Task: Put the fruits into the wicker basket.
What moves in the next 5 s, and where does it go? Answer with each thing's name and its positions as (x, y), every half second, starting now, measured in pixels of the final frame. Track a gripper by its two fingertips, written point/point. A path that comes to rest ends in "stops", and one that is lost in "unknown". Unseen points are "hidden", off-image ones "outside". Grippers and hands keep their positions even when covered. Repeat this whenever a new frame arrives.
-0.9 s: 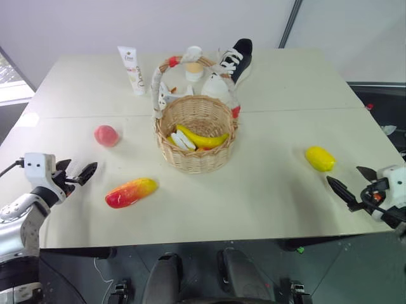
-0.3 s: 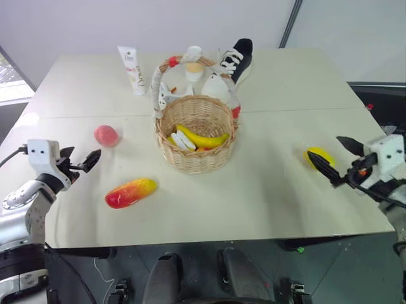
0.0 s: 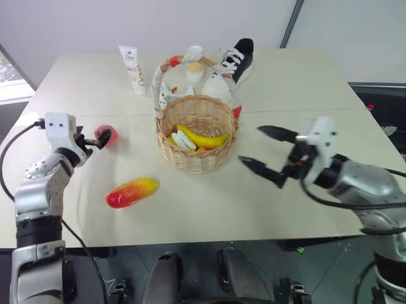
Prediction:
pink peach: (107, 136) (107, 136) (113, 122) (181, 126) (213, 126) (208, 125) (203, 124) (201, 123) (200, 123) (199, 123) (196, 123)
red and yellow mango: (131, 193) (131, 193) (131, 193) (131, 193) (135, 185) (145, 167) (156, 149) (178, 127) (192, 127) (206, 127) (209, 128)
yellow lemon: hidden (320, 159) (320, 159) hidden hidden hidden (320, 159) (321, 159) (322, 159) (323, 159) (253, 137)
left gripper: (83, 126)/(110, 129) (101, 129)/(122, 134) (104, 120)/(126, 124) (167, 115)/(186, 132) (184, 114)/(198, 136) (173, 123)/(185, 143) (163, 132)/(171, 151) (184, 118)/(196, 140) (205, 126)/(217, 153) (226, 135)/(239, 166) (182, 123)/(199, 146)
right gripper: (238, 156)/(257, 128) (203, 165)/(220, 134) (198, 161)/(214, 129) (202, 152)/(219, 119) (204, 149)/(221, 116) (204, 153)/(220, 120) (204, 158)/(220, 125) (232, 157)/(248, 128) (268, 159)/(283, 139) (304, 162)/(318, 149) (240, 145)/(253, 125)

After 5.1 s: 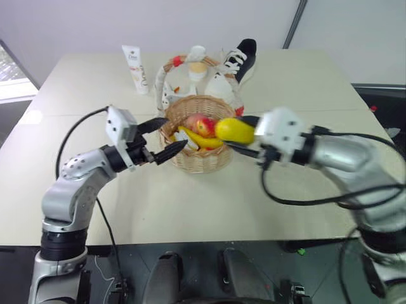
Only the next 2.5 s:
pink peach: (195, 123) (194, 121) (199, 121) (195, 121) (246, 106) (314, 105)
red and yellow mango: (209, 128) (206, 127) (209, 129) (206, 129) (256, 111) (320, 112)
yellow lemon: (235, 131) hidden (227, 136) (223, 136) (270, 125) (327, 127)
wicker basket: (199, 127) (200, 128) (204, 129) (199, 128) (252, 109) (317, 106)
yellow banana: (202, 141) (200, 141) (202, 141) (200, 143) (250, 123) (306, 118)
left gripper: (169, 119)/(188, 141) (169, 118)/(190, 139) (171, 117)/(192, 137) (178, 118)/(199, 139) (187, 120)/(207, 141) (194, 119)/(213, 139)
right gripper: (223, 141)/(235, 118) (202, 134)/(203, 99) (207, 146)/(225, 111) (223, 119)/(240, 110) (286, 101)/(294, 99) (344, 104)/(353, 105)

